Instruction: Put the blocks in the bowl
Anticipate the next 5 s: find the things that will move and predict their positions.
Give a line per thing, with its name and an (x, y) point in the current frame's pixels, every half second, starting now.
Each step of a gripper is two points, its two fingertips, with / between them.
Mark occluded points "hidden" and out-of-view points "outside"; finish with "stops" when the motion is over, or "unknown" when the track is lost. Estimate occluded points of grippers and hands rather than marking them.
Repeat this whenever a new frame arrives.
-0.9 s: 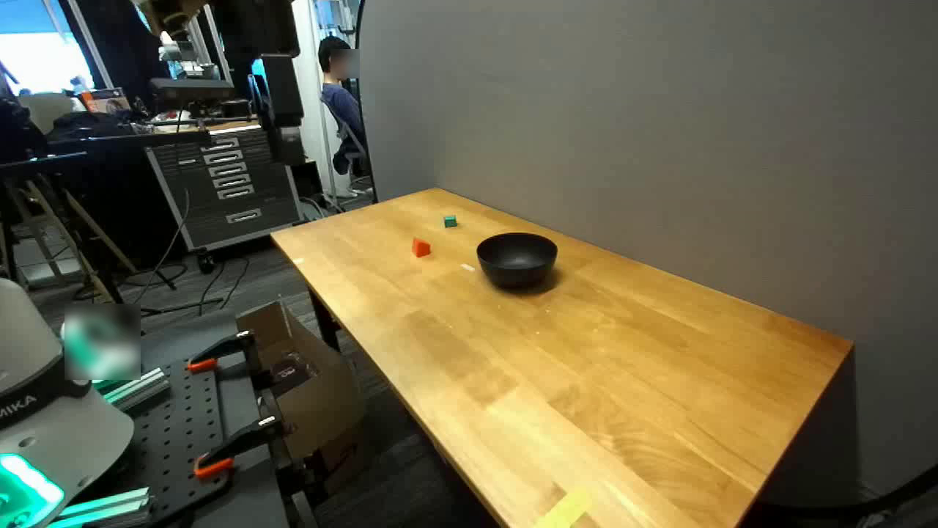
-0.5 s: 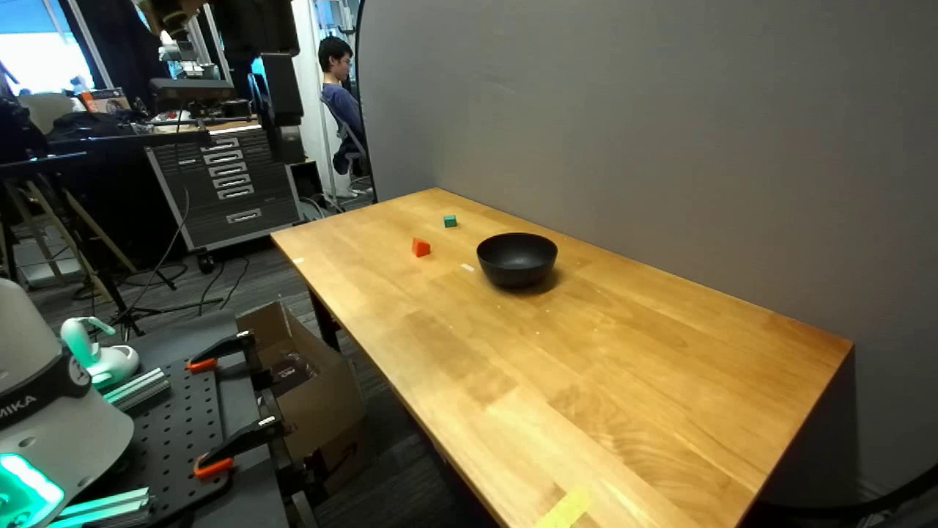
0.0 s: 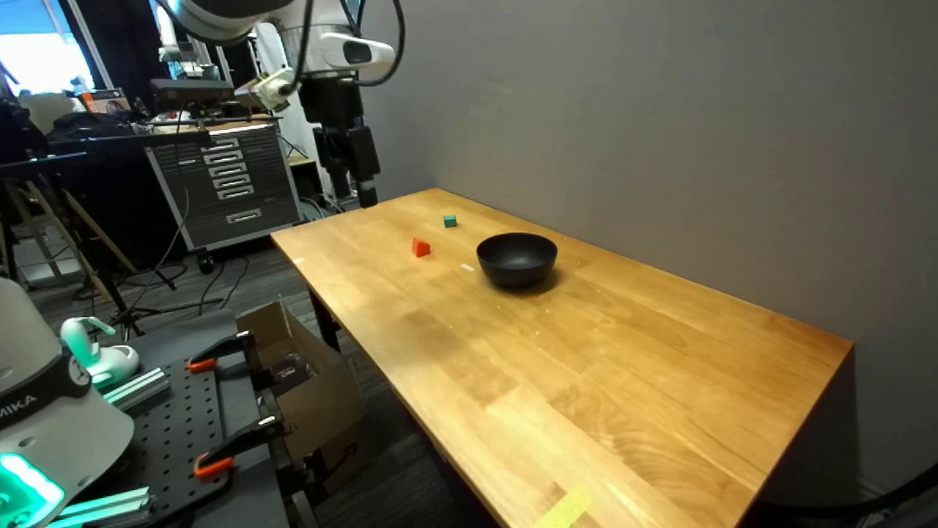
red block: (421, 248) (421, 248) (421, 248) (421, 248) (421, 248) (427, 248) (463, 230) (496, 249) (520, 266) (529, 267) (529, 267)
gripper: (371, 206)/(346, 198) (404, 236)/(376, 223) (422, 248)/(396, 235) (420, 250)/(397, 238) (432, 255)/(412, 246) (435, 254)/(425, 250) (472, 240)/(462, 240) (503, 217)/(491, 221) (500, 221)/(478, 223) (475, 226)/(450, 222) (463, 226)/(436, 221)

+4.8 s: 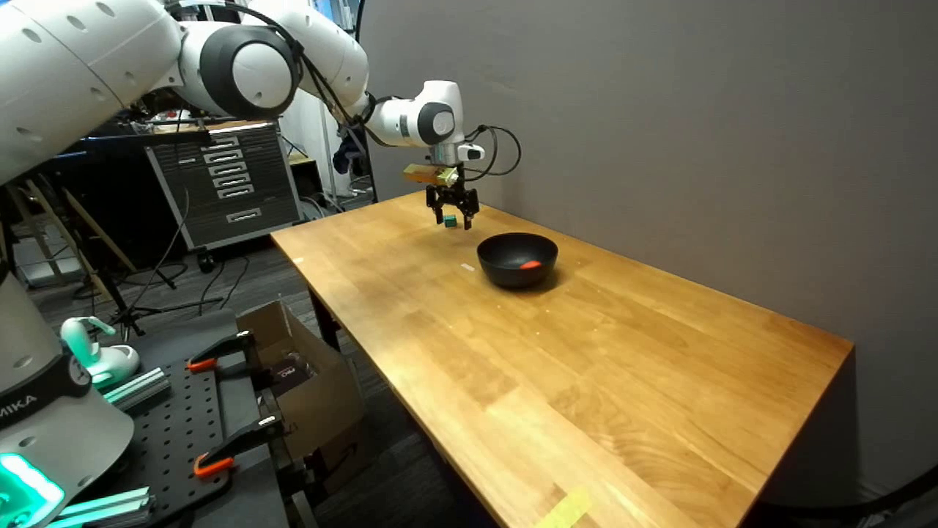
green block: (450, 221) (450, 221) (450, 221) (450, 221) (450, 221) (450, 221) (450, 221) (454, 221) (474, 219) (507, 214) (507, 236)
gripper: (467, 228)/(441, 223) (456, 223)/(428, 219) (444, 232)/(413, 232) (464, 223)/(434, 225) (464, 205)/(433, 205) (456, 206)/(427, 205) (462, 216)/(433, 216) (463, 222)/(443, 223) (484, 220)/(472, 221) (519, 215)/(506, 217) (520, 213)/(506, 215)

